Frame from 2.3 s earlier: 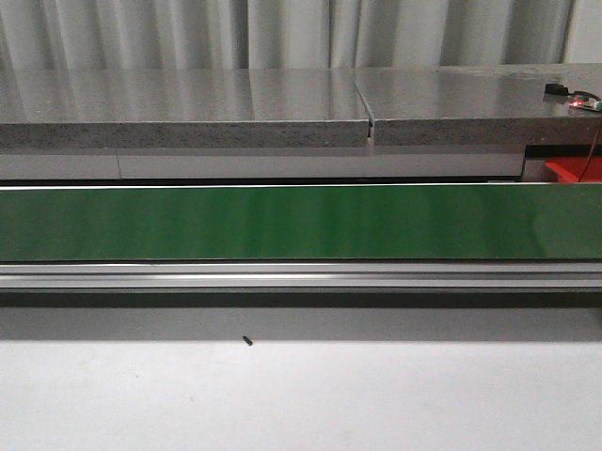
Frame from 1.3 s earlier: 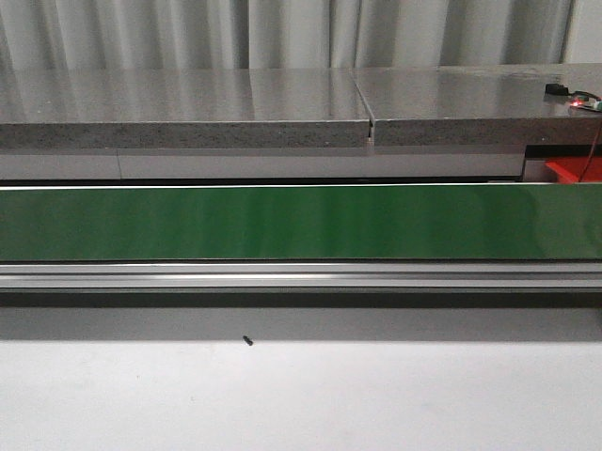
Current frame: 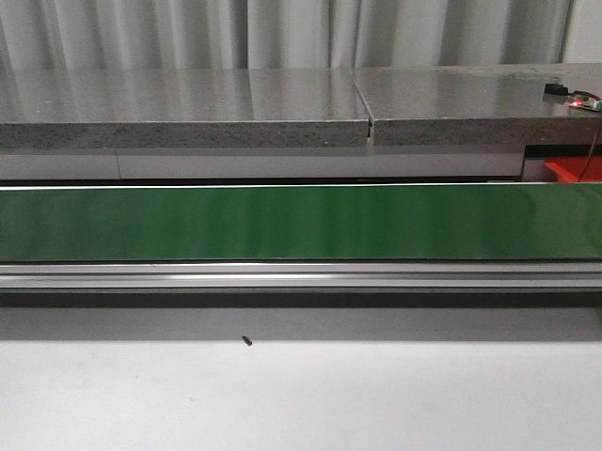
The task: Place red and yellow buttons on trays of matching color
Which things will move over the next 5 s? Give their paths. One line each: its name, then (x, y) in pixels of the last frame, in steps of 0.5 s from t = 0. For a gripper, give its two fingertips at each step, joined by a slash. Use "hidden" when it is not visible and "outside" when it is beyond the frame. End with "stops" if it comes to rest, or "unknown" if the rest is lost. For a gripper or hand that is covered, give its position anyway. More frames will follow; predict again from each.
red push button: hidden hidden hidden hidden hidden hidden (5, 210) (11, 194) (26, 190) (52, 190) (78, 189)

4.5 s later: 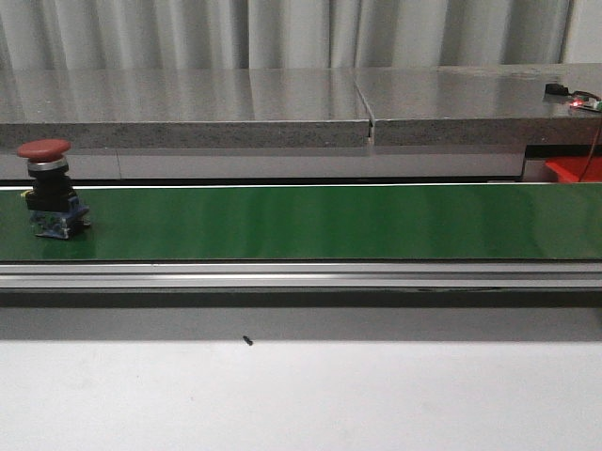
red push button: (52, 190) (78, 189) (102, 189) (128, 189) (154, 188) (182, 188) (212, 188) (238, 188) (265, 188) (292, 187) (318, 187)

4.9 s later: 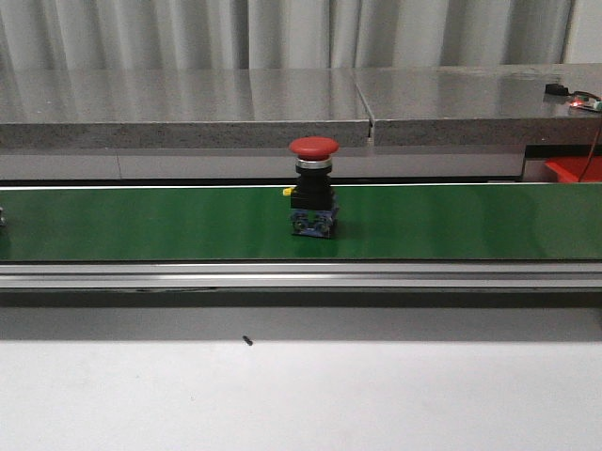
red push button: (313, 187) (339, 187) (367, 187) (395, 187) (422, 186) (451, 186) (481, 179) (516, 150) hidden hidden hidden
yellow push button: (2, 216) (8, 195) (19, 189) (44, 187) (69, 187) (95, 186) (122, 186) (148, 186) (174, 186) (201, 185) (228, 185)
robot's right gripper: outside outside outside outside (577, 73)/outside (465, 105)/(538, 115) (444, 165)/(506, 169) (485, 137)/(521, 140) outside outside outside

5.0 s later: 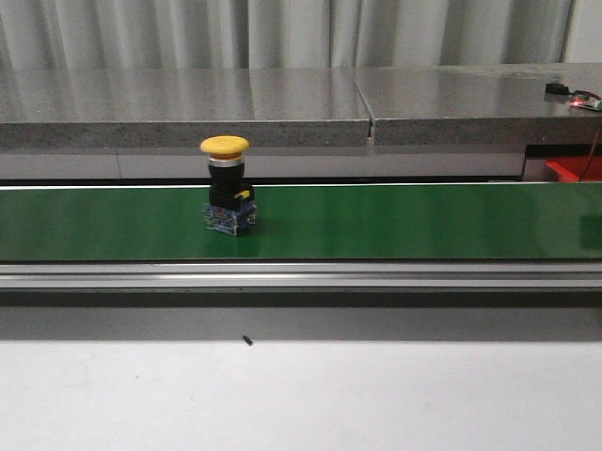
yellow push button: (228, 185) (255, 185) (282, 185) (309, 185) (333, 185) (358, 184) (383, 184) (411, 184) (435, 188) (519, 119) hidden
robot's right gripper: outside outside outside outside (595, 53)/outside (455, 96)/(516, 94) (400, 142)/(459, 139) (384, 152)/(442, 150) (404, 160)/(436, 159) (457, 102)/(490, 105) outside

